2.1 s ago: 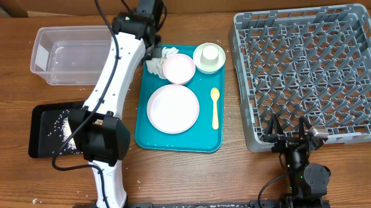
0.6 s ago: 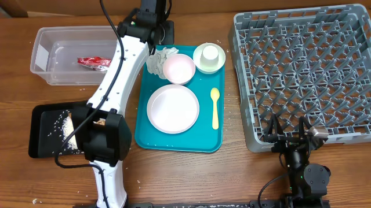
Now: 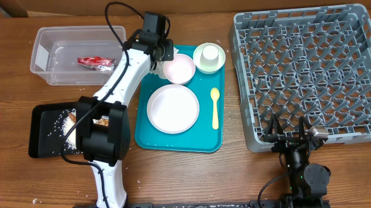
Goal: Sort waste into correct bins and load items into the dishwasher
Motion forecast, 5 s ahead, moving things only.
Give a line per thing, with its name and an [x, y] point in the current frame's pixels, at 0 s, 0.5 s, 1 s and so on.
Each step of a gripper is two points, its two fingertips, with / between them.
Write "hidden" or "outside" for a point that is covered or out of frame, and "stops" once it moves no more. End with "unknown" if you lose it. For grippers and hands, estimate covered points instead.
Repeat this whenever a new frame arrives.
small pink bowl: [179, 69] [179, 69] [179, 69] [179, 69] [181, 70] [185, 76] stops
robot's left gripper: [164, 51]/[164, 51] [164, 59]/[164, 59] [161, 60]/[161, 60] [162, 61]/[163, 61] [163, 65]/[163, 65] [168, 68]/[168, 68] [161, 61]/[172, 61] [151, 62]/[166, 62] [152, 67]/[165, 66] [153, 68]/[165, 67] [158, 66]/[161, 66]

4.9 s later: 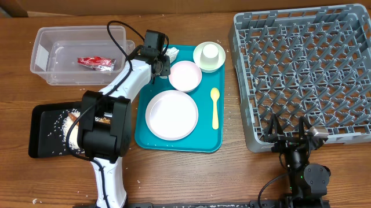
crumpled white napkin: [159, 65] [156, 43] [146, 35] [127, 47] [107, 59] hidden [99, 61] hidden hidden hidden hidden
crumpled white napkin: [166, 57] [167, 60] [168, 62] [168, 63] [169, 63] [169, 63] [169, 63] [164, 51] [158, 35] [151, 20] [129, 40]
robot's left gripper: [156, 67]/[164, 66] [159, 66]/[159, 66] [149, 42]/[149, 42] [115, 42]/[115, 42] [75, 60]/[97, 46] [124, 40]/[146, 36] [152, 50]/[171, 52] [155, 62]/[169, 65] [161, 64]/[161, 64] [133, 26]/[133, 26] [64, 47]/[69, 45]

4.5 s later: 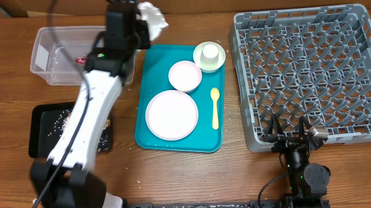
crumpled white napkin: [151, 20] [129, 40] [106, 60] stops
robot's left gripper: [133, 26]/[133, 26] [64, 47]/[69, 45] [64, 61]/[90, 45] [54, 85]/[79, 61] [53, 98]/[72, 70] stops
robot's right gripper: [272, 115]/[300, 117] [272, 115]/[300, 117] [272, 115]/[300, 117] [272, 115]/[300, 117] [274, 114]/[302, 116] [277, 131]/[287, 111] [264, 100]/[284, 86] [201, 92]/[225, 83] [181, 121]/[203, 108] [180, 110]/[202, 105] [184, 98]/[208, 101]

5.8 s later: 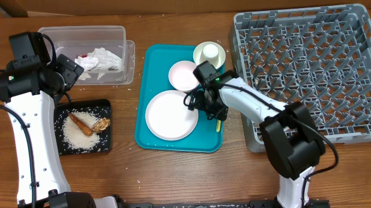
small pink bowl: [185, 76] [183, 73] [177, 64] [172, 55] stops
pale pink plate: [172, 115] [173, 113] [177, 109] [198, 80] [257, 23] [278, 14] [278, 22] [282, 31] [288, 39] stops
robot's right gripper: [193, 111]/[215, 116] [196, 113]/[207, 116] [201, 112]/[201, 112] [216, 96]/[216, 96] [298, 28]/[298, 28] [318, 26]/[318, 26] [315, 29]/[315, 29] [306, 36]/[315, 37] [234, 31]/[265, 30] [168, 50]/[190, 49] [166, 62]/[183, 67]

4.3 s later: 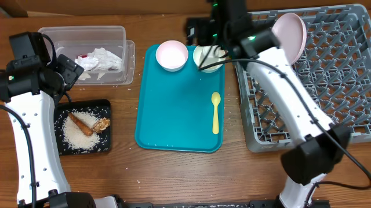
small pink bowl: [172, 55] [172, 55] [172, 56] [173, 62] [177, 73] [180, 77] [179, 77] [179, 78] [188, 72] [278, 57] [330, 36]
robot's right gripper: [183, 33]/[211, 30] [167, 61]/[184, 63] [171, 63]/[185, 68] [179, 71]/[188, 74] [193, 85]/[201, 87] [166, 73]/[180, 70] [158, 81]/[169, 77] [162, 86]/[165, 85] [169, 81]/[169, 81] [279, 37]/[279, 37] [349, 20]/[349, 20]

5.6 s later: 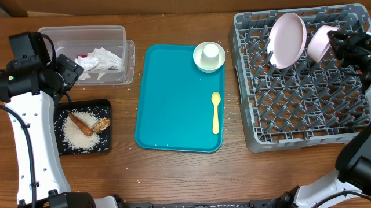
small pink bowl: [322, 44] [323, 49] [329, 56] [337, 61] [342, 67] [343, 79] stops
robot's right gripper: [329, 33]/[329, 33] [329, 38]/[329, 38] [343, 43]/[343, 45] [349, 47]/[348, 48] [365, 61]/[365, 61] outside [315, 13]/[328, 25] [208, 28]/[238, 27] [199, 47]/[226, 49] [198, 52]/[222, 54] [201, 53]/[222, 54]

